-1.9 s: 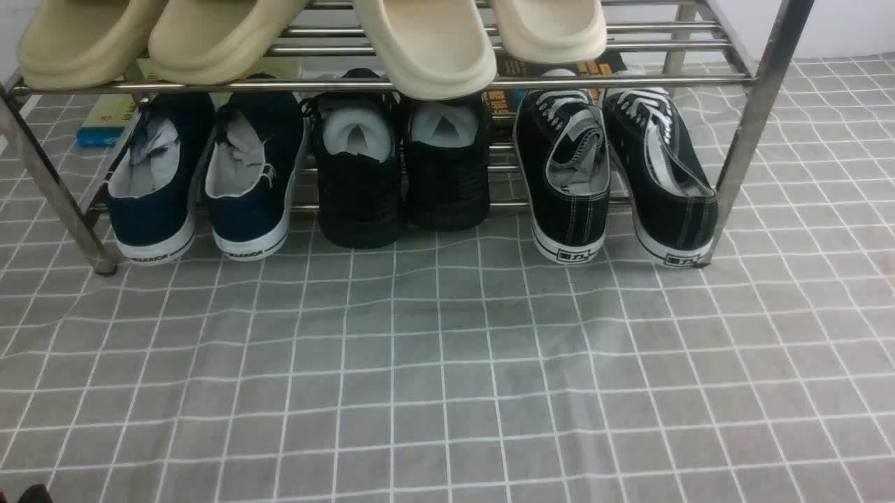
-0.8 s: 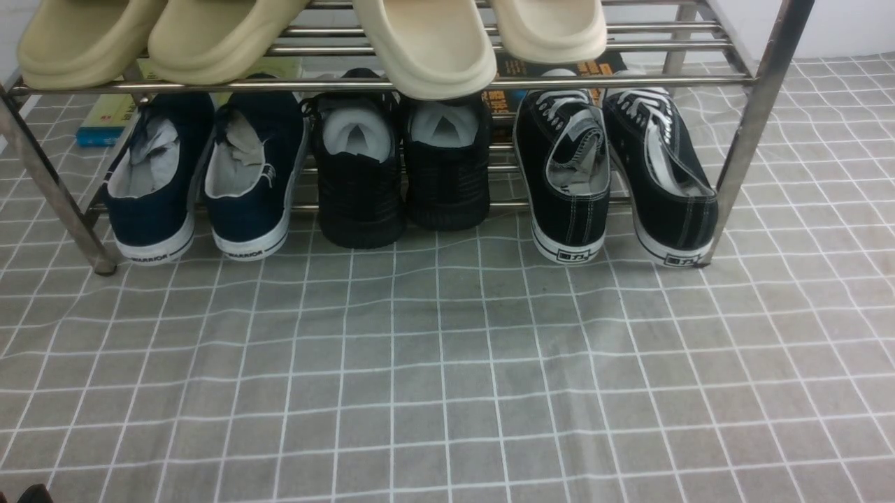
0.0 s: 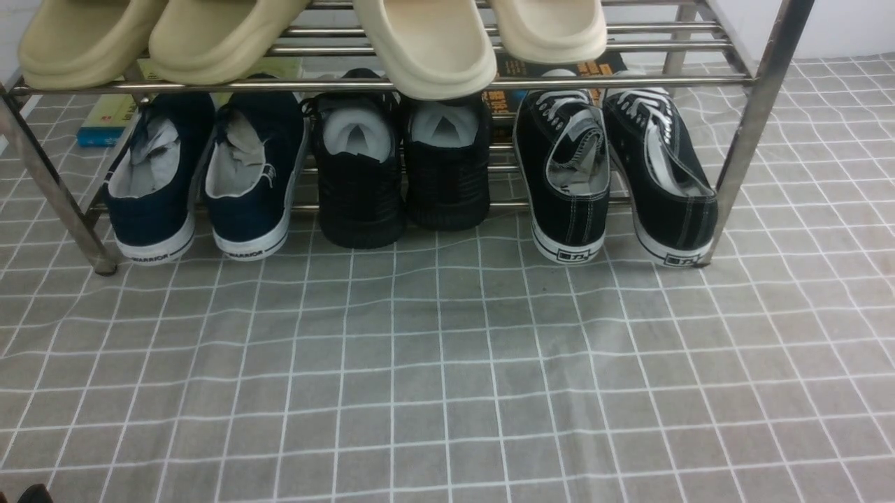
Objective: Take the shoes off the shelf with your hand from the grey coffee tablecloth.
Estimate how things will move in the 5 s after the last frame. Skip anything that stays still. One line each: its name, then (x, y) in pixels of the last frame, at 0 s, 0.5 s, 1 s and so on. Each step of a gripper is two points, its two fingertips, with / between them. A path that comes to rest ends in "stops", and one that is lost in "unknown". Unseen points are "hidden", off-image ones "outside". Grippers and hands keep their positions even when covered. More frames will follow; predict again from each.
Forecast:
black canvas sneaker with white laces: (562, 169) (562, 169) (562, 169) (562, 169) (581, 176) (593, 223) (584, 296) (568, 322) (555, 343) (551, 349) (551, 349)
robot's right gripper: outside (874, 427)/(880, 428) (606, 226)/(622, 223) (533, 206)/(566, 186) (552, 230)/(555, 228) (600, 237)/(603, 236) (577, 417)/(580, 414) (552, 408)/(555, 405) (529, 422)/(541, 410) (559, 346)/(593, 312) (636, 183)/(678, 166)

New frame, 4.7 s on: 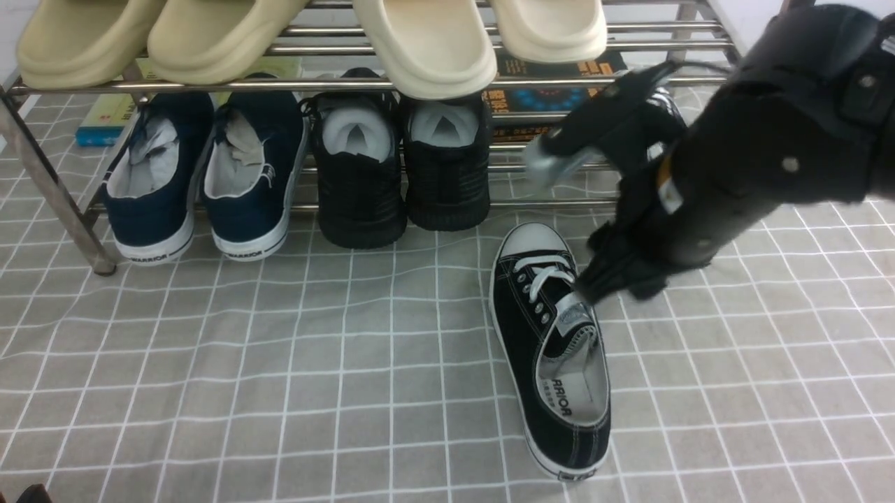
black canvas sneaker with white laces: (660, 173) (660, 176) (662, 191) (672, 261) (677, 314) (666, 296) (661, 306) (657, 317) stops
robot's right gripper: (607, 281)/(646, 252) (637, 201)/(676, 185) (657, 220)/(659, 220) (670, 378)/(672, 377) (689, 345)/(691, 344) (650, 325)/(653, 324) (642, 339)/(648, 336) (648, 328)/(678, 317) outside (844, 352)/(844, 352) (843, 355)/(844, 354)

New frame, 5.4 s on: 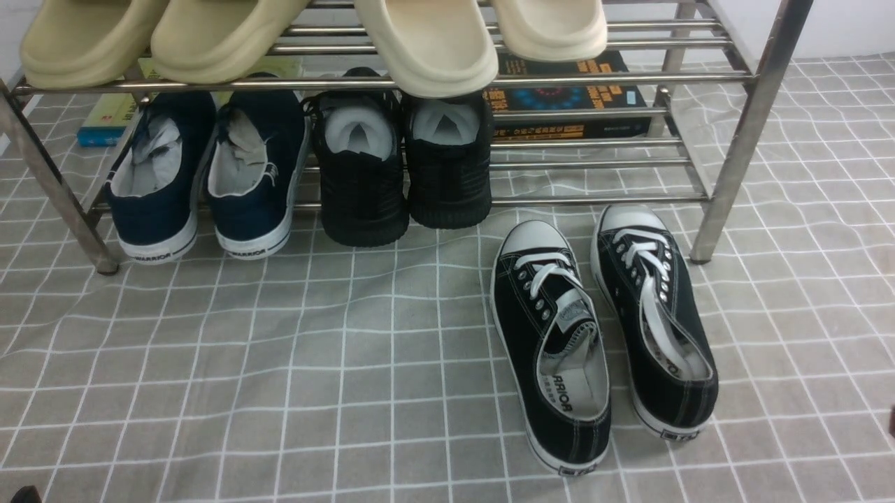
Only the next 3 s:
robot's right gripper: (888, 423)/(891, 421) outside outside outside stops

